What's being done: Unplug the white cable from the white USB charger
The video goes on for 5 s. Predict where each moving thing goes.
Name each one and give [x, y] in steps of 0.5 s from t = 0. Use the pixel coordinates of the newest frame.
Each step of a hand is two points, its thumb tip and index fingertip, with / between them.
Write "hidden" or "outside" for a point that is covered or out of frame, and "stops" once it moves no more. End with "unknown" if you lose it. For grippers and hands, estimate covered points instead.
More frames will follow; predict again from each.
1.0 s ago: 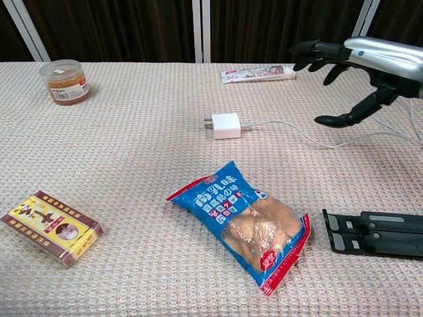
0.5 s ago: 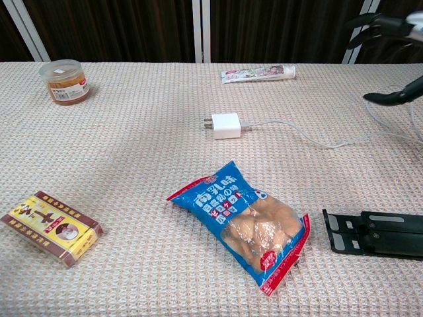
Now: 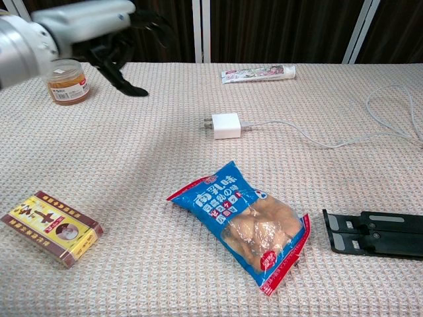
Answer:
white USB charger: [225, 125] [225, 125] [224, 121] [224, 121] [224, 121] [226, 115] [226, 89] [209, 59] [220, 59] [227, 58] [230, 59]
white cable: [354, 141] [354, 141] [354, 141] [354, 141] [354, 141] [354, 139] [350, 129] [338, 115] [342, 123] [343, 132] [344, 134]
left robot hand: [147, 94]/[172, 40] [214, 140]/[239, 96] [219, 129]/[233, 96] [217, 133]/[225, 108] [224, 130]/[228, 109] [227, 124]/[228, 103] [227, 99]/[227, 76] [210, 67]/[208, 45] [221, 67]/[219, 44] [227, 67]/[229, 44] [230, 68]/[232, 45]
right robot hand: outside outside outside outside outside outside [385, 65]/[370, 35] [298, 67]/[293, 52] [259, 65]/[261, 54] [249, 64]/[252, 56] [249, 66]/[252, 57]

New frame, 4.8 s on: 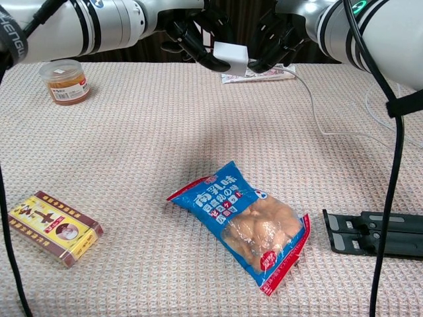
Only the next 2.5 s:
white USB charger: [229, 59] [231, 59] [223, 60] [194, 72] [167, 103] [157, 104]
white cable: [344, 133] [345, 135] [344, 143] [350, 157] [360, 157] [360, 157]
left robot hand: [229, 68]/[231, 45] [231, 68]/[233, 44] [222, 68]/[223, 46] [194, 81]/[194, 59] [162, 103]/[173, 78] [52, 63]/[63, 18]
right robot hand: [249, 65]/[252, 57] [250, 67]/[252, 58] [255, 67]/[258, 59] [268, 94]/[270, 87] [284, 88]/[286, 48] outside

